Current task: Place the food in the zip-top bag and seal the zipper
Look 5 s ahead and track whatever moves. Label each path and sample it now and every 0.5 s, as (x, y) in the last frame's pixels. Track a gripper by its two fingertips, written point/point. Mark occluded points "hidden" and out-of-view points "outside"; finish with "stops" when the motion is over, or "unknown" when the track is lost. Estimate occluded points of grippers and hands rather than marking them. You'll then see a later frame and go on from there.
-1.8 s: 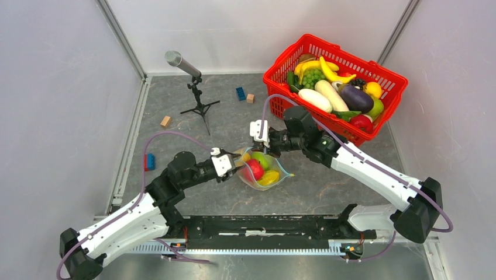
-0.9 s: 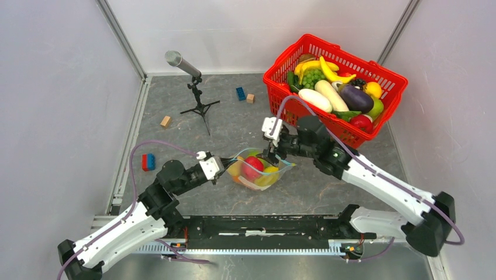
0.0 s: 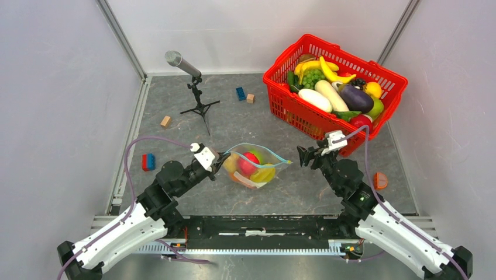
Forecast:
clear zip-top bag of toy fruit: (253, 166) (250, 164) (249, 164) (248, 164) (247, 164) (246, 165) (245, 164) stops
robot's left gripper: (230, 152)/(230, 152) (225, 150)/(225, 150) (224, 150)/(224, 150) (224, 151)/(224, 151) (224, 151)/(224, 151) (223, 151)/(223, 151) (221, 150)/(221, 150) (217, 151)/(217, 151) stops
robot's right gripper: (298, 146)/(316, 140) (293, 156)/(304, 149) (281, 171)/(288, 161) (277, 170)/(282, 158) (275, 174)/(279, 160) (274, 168)/(276, 162) (274, 170)/(278, 161) (273, 169)/(275, 163) (272, 166)/(273, 164) stops

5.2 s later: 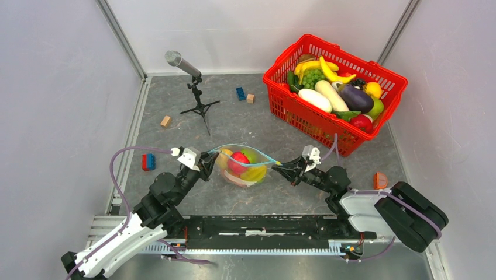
robot's left gripper: (214, 150)/(218, 152) (200, 134)/(219, 151) (242, 141)/(249, 165) (271, 146)/(269, 166) (280, 159)/(277, 170) (282, 157)/(280, 167) (280, 162)/(280, 163) (280, 163)/(280, 163) (272, 162)/(272, 162) (257, 159)/(257, 159) (262, 161)/(262, 161)
robot's right gripper: (272, 166)/(272, 166) (274, 165)/(274, 165) (273, 164)/(273, 164) (272, 164)/(272, 164) (273, 164)/(273, 164) (273, 165)/(273, 165) (274, 165)/(274, 165) (275, 166)/(275, 166) (275, 165)/(275, 165) (274, 168)/(276, 163) (266, 166)/(269, 154)

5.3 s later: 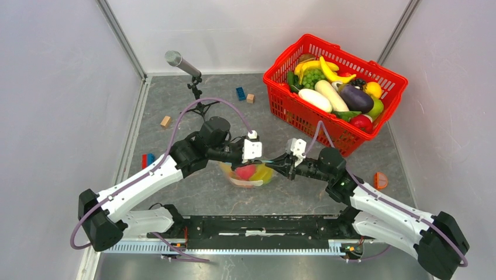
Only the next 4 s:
clear zip-top bag of toy fruit: (248, 170) (255, 170) (261, 167) (263, 165) (264, 159) (267, 151) (257, 167) (252, 185) (253, 193)
robot's left gripper: (262, 161)/(262, 162) (255, 157)/(255, 157) (242, 149)/(242, 149) (234, 153)/(234, 154) (212, 131)/(227, 151) (190, 116)/(214, 123) (177, 121)/(201, 123) (184, 123)/(208, 125) (193, 136)/(213, 134)
robot's right gripper: (265, 163)/(265, 163) (274, 159)/(274, 159) (287, 150)/(287, 150) (289, 150)/(289, 150) (291, 150)/(291, 150) (282, 142)/(282, 142) (267, 143)/(268, 142) (271, 176)/(277, 154) (275, 140)/(293, 126)

